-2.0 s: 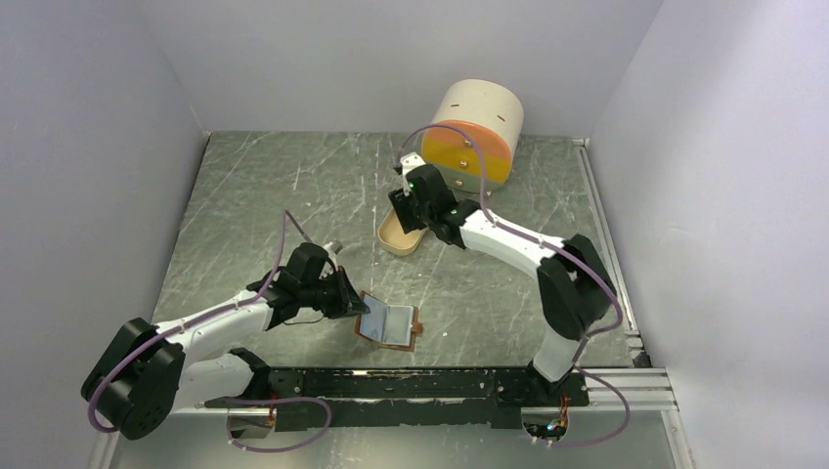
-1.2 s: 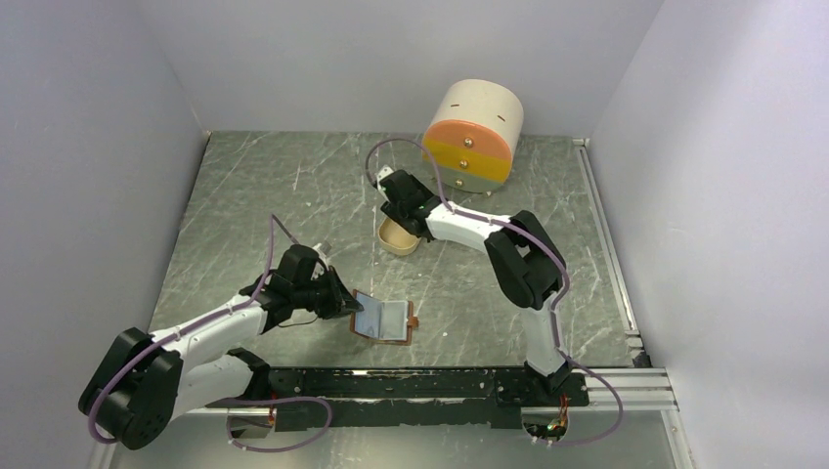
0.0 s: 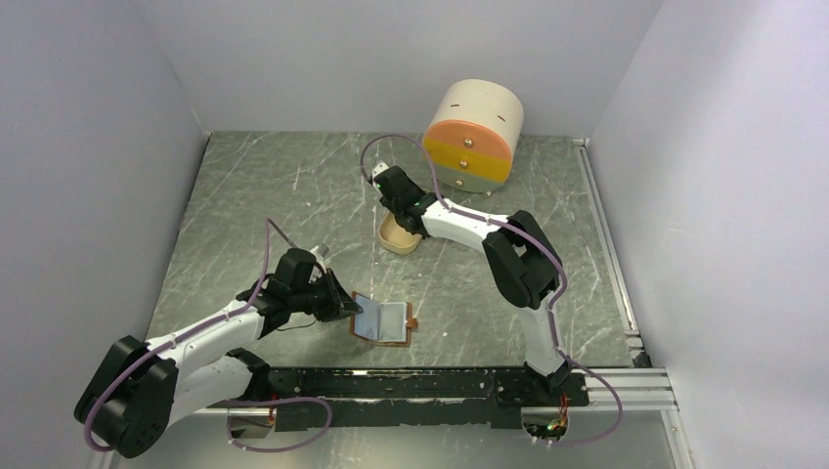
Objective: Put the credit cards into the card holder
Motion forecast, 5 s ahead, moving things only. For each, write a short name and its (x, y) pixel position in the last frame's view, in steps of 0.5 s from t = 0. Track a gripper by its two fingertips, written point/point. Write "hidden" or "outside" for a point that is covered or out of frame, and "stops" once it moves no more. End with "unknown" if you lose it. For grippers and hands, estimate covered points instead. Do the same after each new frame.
robot's right gripper: (415, 209)/(424, 199) (413, 209)/(425, 197) (409, 216)/(424, 198) (411, 212)/(422, 198) (410, 211)/(420, 198) (410, 208)/(417, 199) (409, 210)/(411, 208) (400, 220)/(400, 220) (402, 224)/(402, 224) (407, 249)/(408, 249) (400, 291)/(400, 291)

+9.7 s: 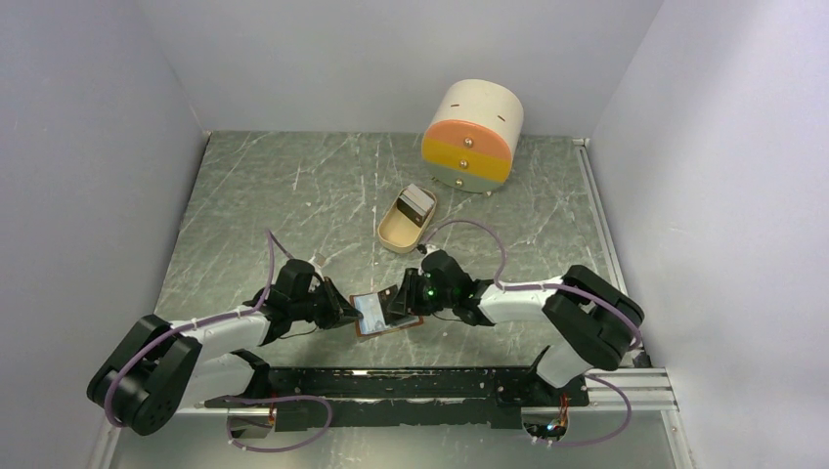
black credit card: (392, 306) (390, 308) (388, 309) (386, 310) (383, 311) (378, 310) stops

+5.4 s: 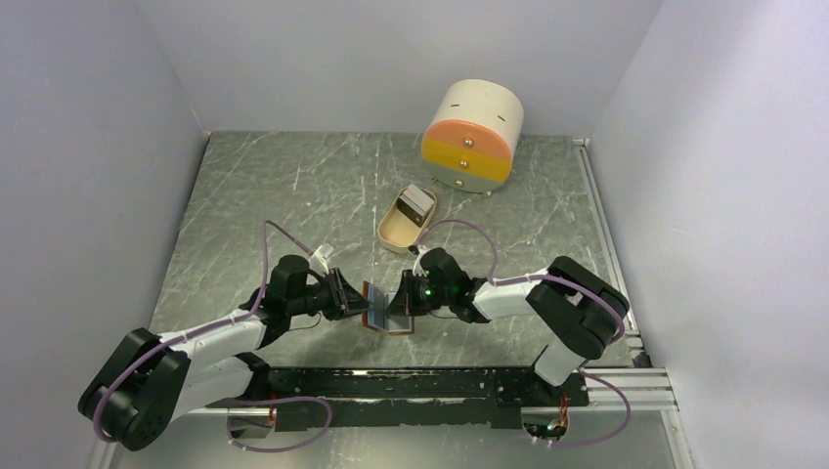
robot's right gripper: (387, 311)/(388, 311) (387, 311)/(389, 311) (388, 311)/(390, 311) (387, 308)/(389, 308) (387, 312)/(388, 312) (386, 312)/(388, 312) (384, 305)/(394, 304) (368, 292)/(384, 293) (371, 299)/(385, 299) (385, 296)/(399, 296) (412, 280)/(432, 277)

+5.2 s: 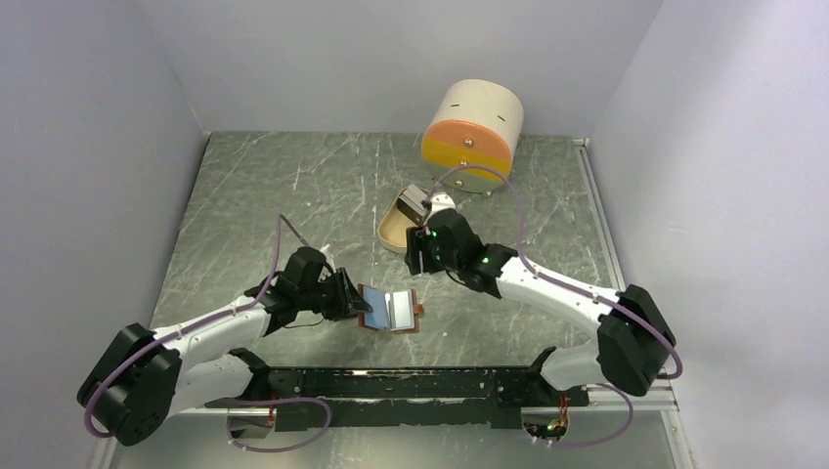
robot's right gripper: (407, 259)/(430, 252) (404, 217)/(427, 205) (410, 216)/(429, 200) (416, 212)/(432, 199) (416, 211)/(429, 200) (410, 209)/(428, 194) (409, 209)/(424, 194) (411, 206)/(421, 197) (412, 204)/(418, 198) (412, 204)/(413, 203) (401, 210)/(402, 210)

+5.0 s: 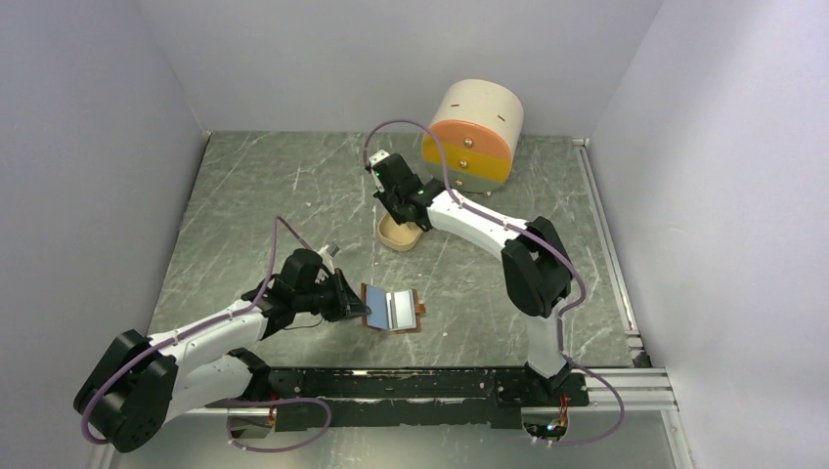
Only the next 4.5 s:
black credit card: hidden hidden hidden hidden (414, 211) (411, 219) (407, 269) (402, 292) (395, 302) (390, 309)
robot's left gripper: (369, 310)/(369, 310) (369, 310)/(369, 310) (369, 311)/(370, 310) (368, 311)/(370, 310) (366, 313)/(369, 311) (364, 314)/(366, 312) (361, 312)/(365, 310) (359, 317)/(361, 315) (356, 321)/(359, 319) (356, 323)/(357, 322)
robot's right gripper: (401, 210)/(402, 210) (407, 210)/(408, 209) (413, 203)/(413, 203) (410, 204)/(410, 204) (412, 200)/(412, 200) (412, 213)/(412, 213) (413, 268)/(414, 268) (404, 292)/(404, 292) (402, 302)/(403, 302) (396, 306)/(396, 306)

